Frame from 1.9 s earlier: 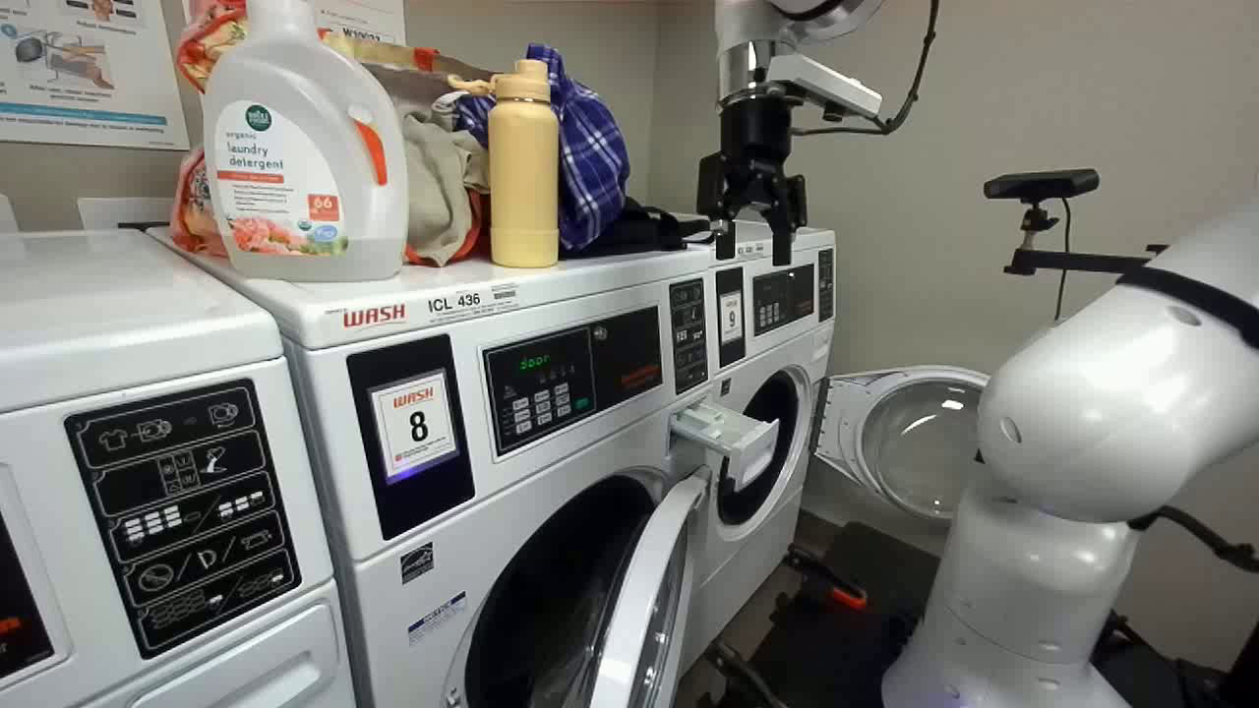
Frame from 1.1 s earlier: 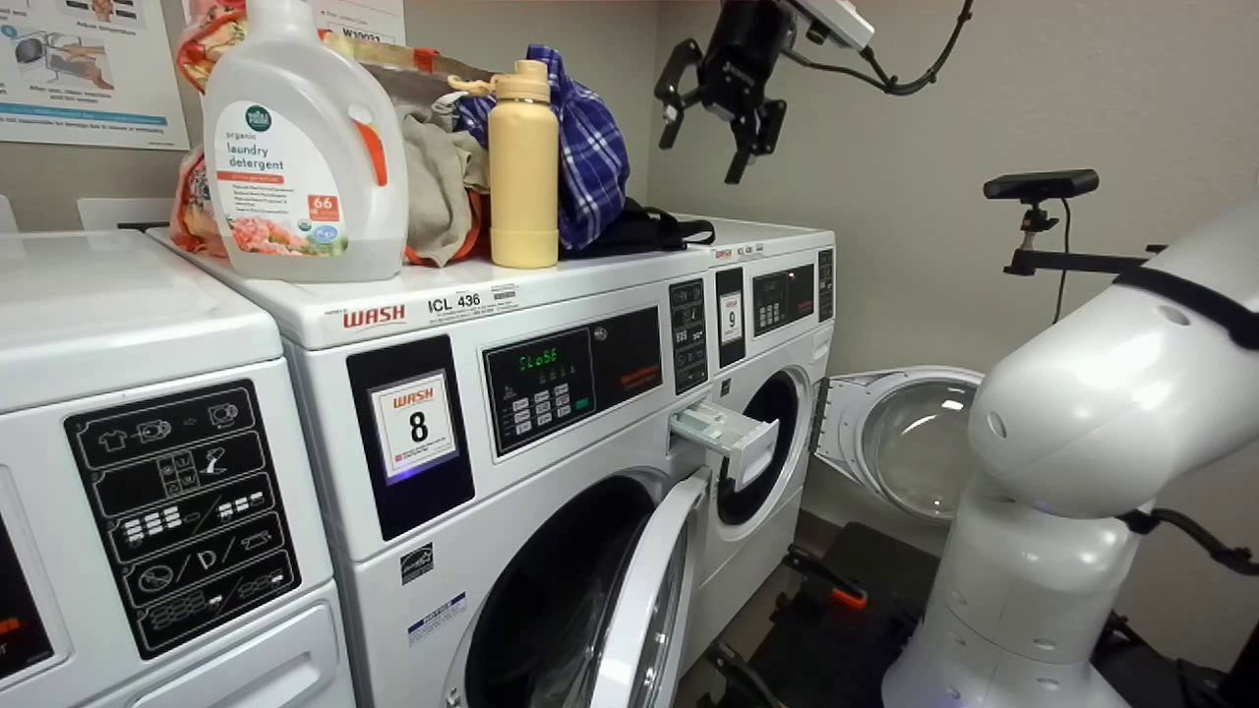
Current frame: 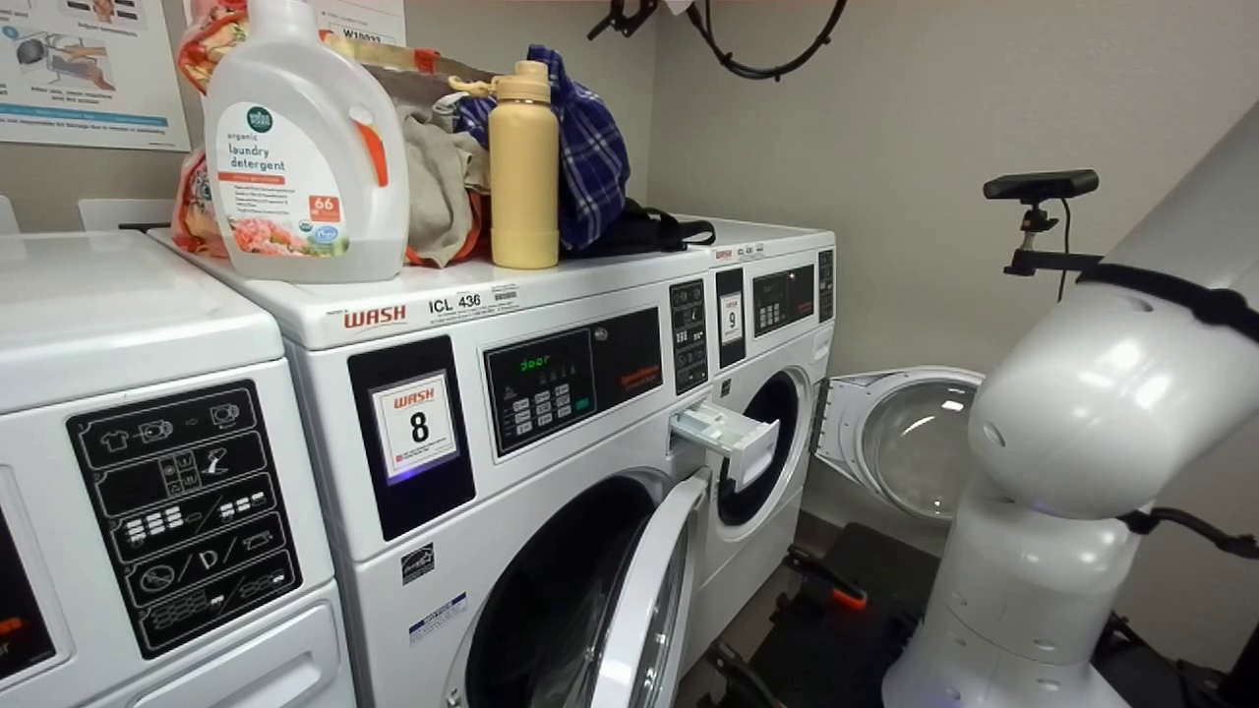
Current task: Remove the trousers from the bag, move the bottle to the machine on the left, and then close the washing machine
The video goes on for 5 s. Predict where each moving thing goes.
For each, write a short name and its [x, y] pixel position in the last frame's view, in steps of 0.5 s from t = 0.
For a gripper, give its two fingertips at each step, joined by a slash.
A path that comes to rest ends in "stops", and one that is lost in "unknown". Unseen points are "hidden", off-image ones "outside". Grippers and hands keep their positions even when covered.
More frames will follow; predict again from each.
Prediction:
blue plaid trousers: [561, 142] [561, 142] [563, 149] [569, 135] [575, 114] [587, 86] [627, 78] [676, 77] [706, 75] [731, 95] [750, 132]
gripper: [590, 32]/outside [590, 94]/[548, 50] [577, 110]/[559, 93] [572, 78]/[570, 76] outside outside outside outside outside outside outside

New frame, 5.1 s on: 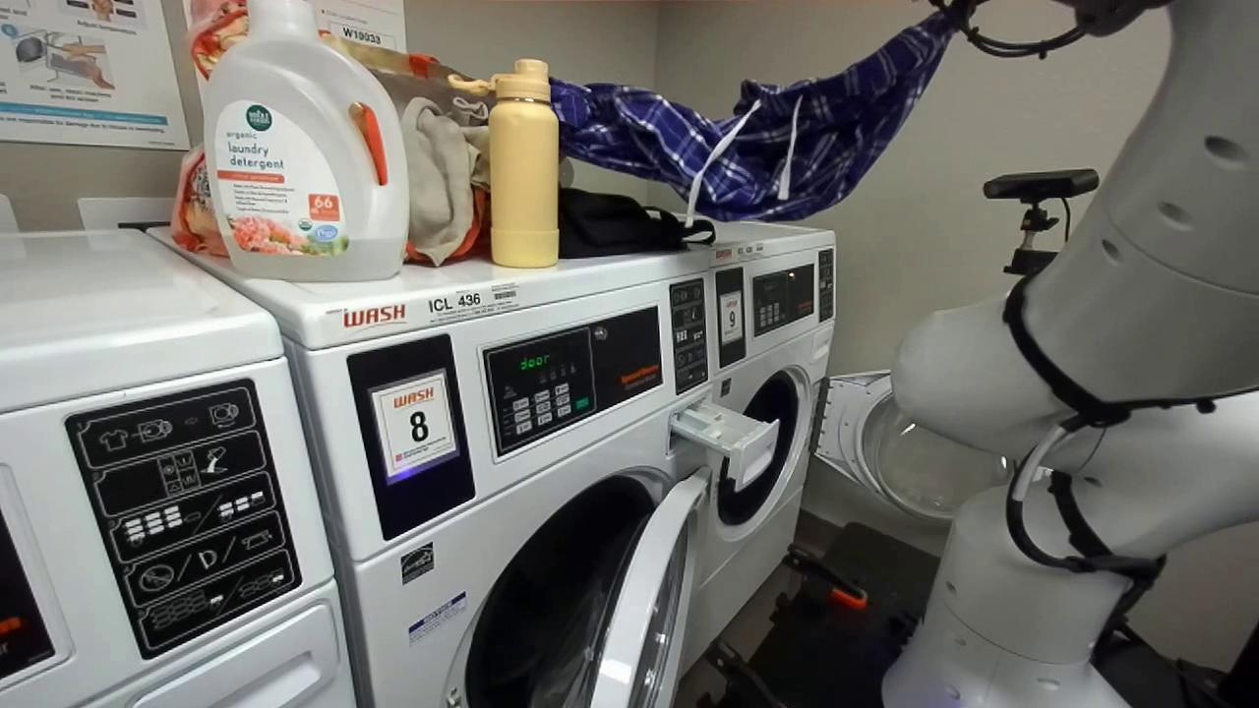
blue plaid trousers: [755, 142] [750, 241] [703, 378] [705, 393] [707, 409] stops
gripper: [965, 10]/[964, 8] [979, 53]/[972, 45] [864, 28]/outside outside outside outside [469, 39]/outside [459, 61]/[396, 2] [473, 60]/[410, 7] [477, 68]/[416, 17] [471, 77]/[409, 29]

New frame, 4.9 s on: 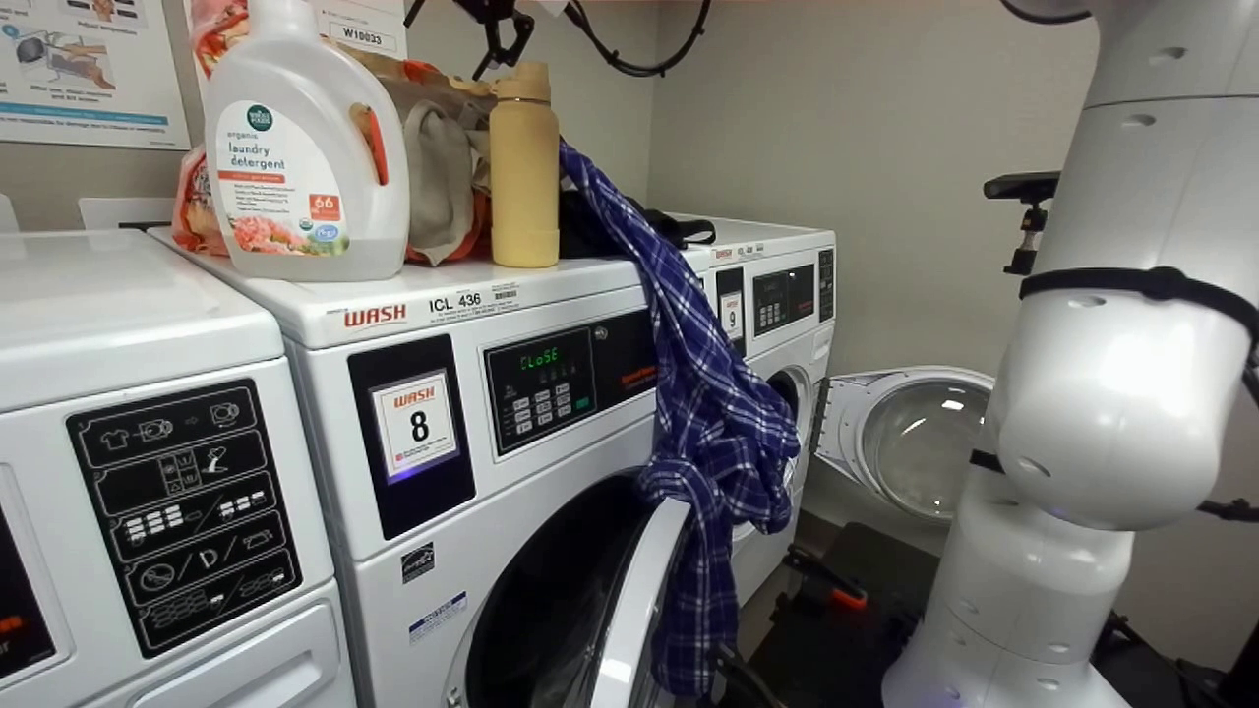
yellow water bottle: [523, 167] [523, 167] [523, 167] [522, 167] [518, 167] [514, 166] [517, 149] [536, 105] [537, 85] [508, 105] [455, 118]
gripper: [473, 74]/[411, 24] [465, 78]/[402, 32] [469, 87]/[404, 46] [458, 90]/[414, 64] [444, 89]/[436, 85] [452, 73]/[446, 69] [484, 33]/[478, 28] outside outside outside outside

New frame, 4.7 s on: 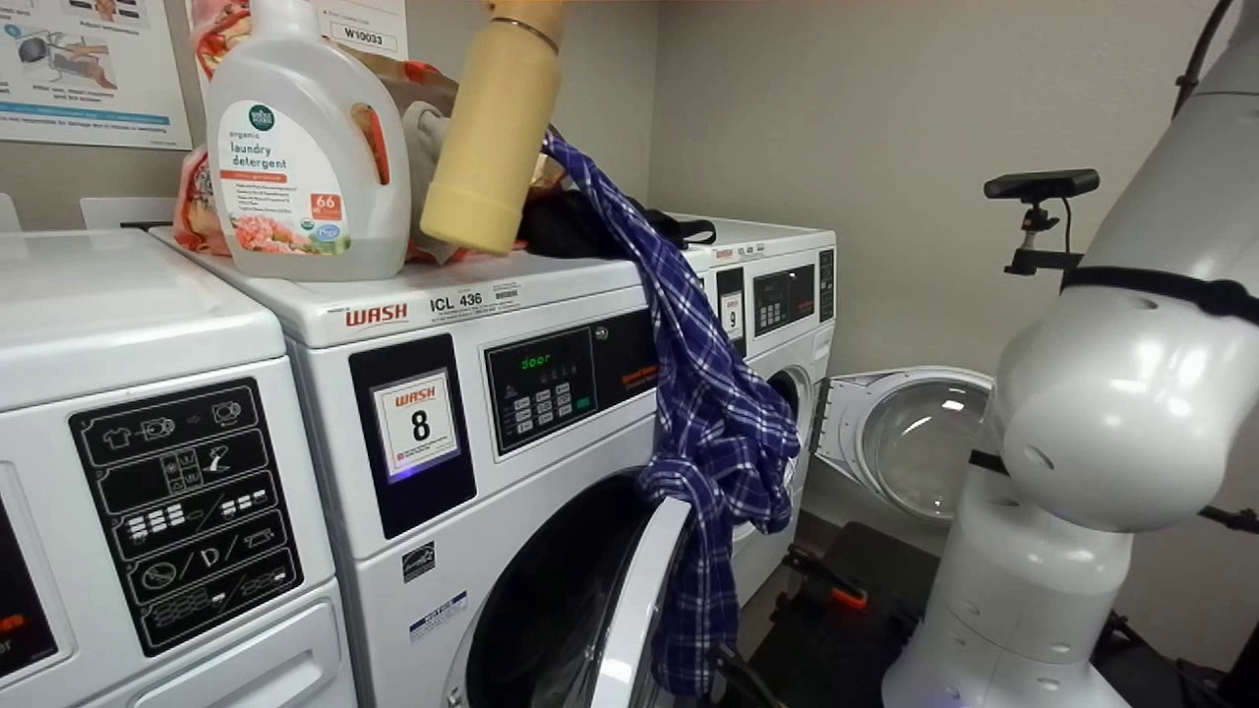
yellow water bottle: [494, 114] [422, 122] [350, 130] [299, 135] [263, 138] [227, 141] [197, 142] [173, 147] [171, 148] [167, 150] [157, 151]

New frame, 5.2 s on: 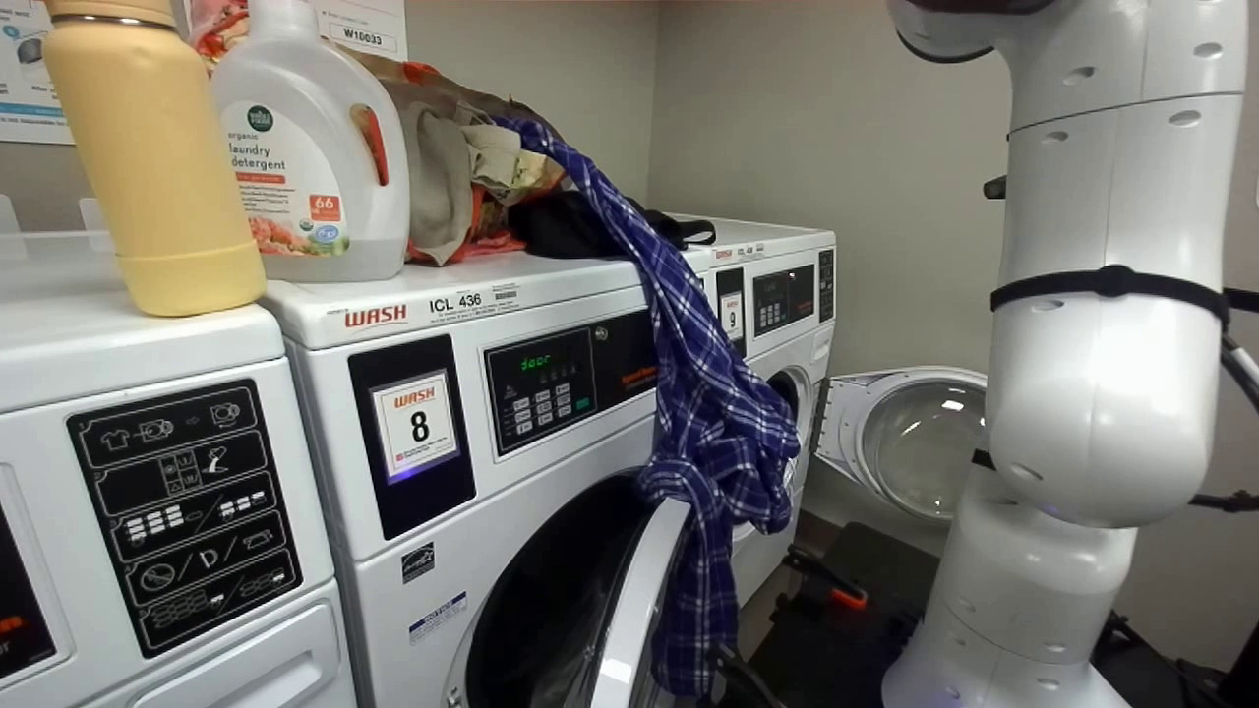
round washing machine door: [647, 625] [647, 625] [647, 625] [647, 625] [647, 625] [647, 625] [647, 625] [647, 625] [647, 625] [631, 625] [606, 623]
gripper: outside outside [615, 34]/outside [675, 143]/[613, 118] [697, 290]/[633, 269] [708, 415]/[646, 393] [726, 468]/[661, 452] [743, 517]/[678, 505] [761, 562]/[695, 554] [743, 569]/[682, 551] [704, 575]/[647, 546]

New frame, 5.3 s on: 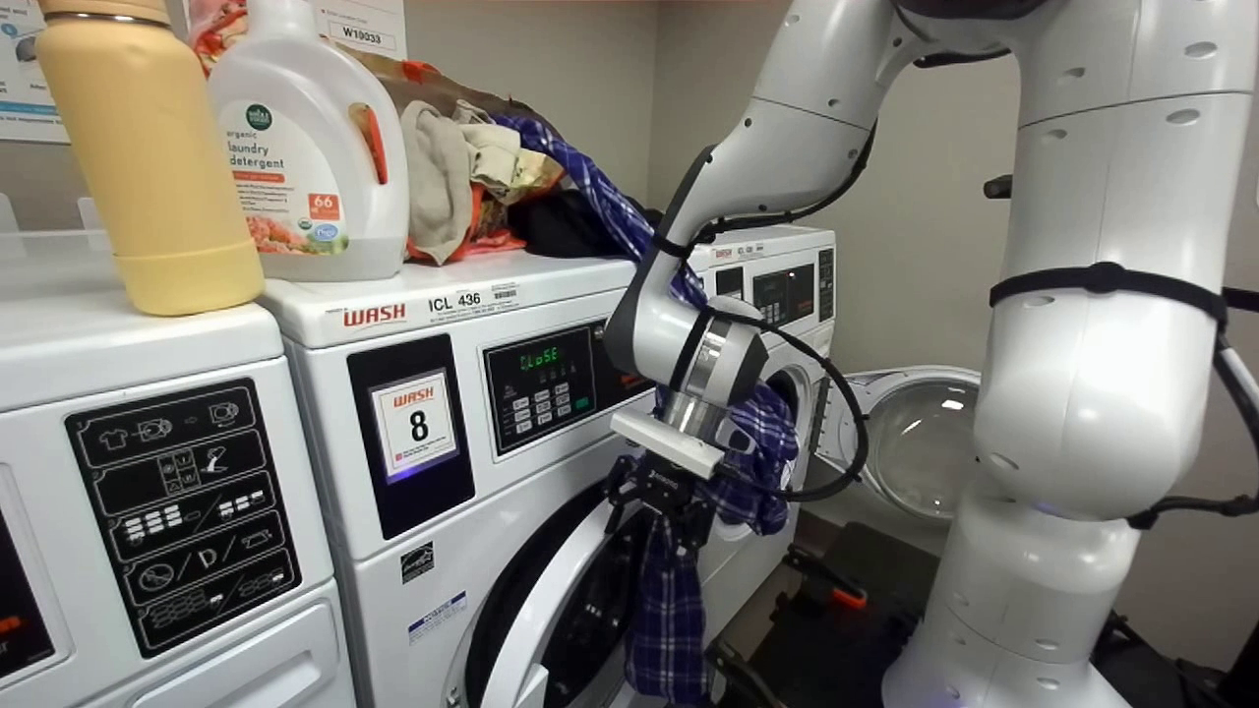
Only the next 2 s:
gripper: [670, 568]/[616, 535] [628, 552]/[577, 517] [627, 519]/[575, 485] [622, 426]/[570, 388] [649, 340]/[589, 305]

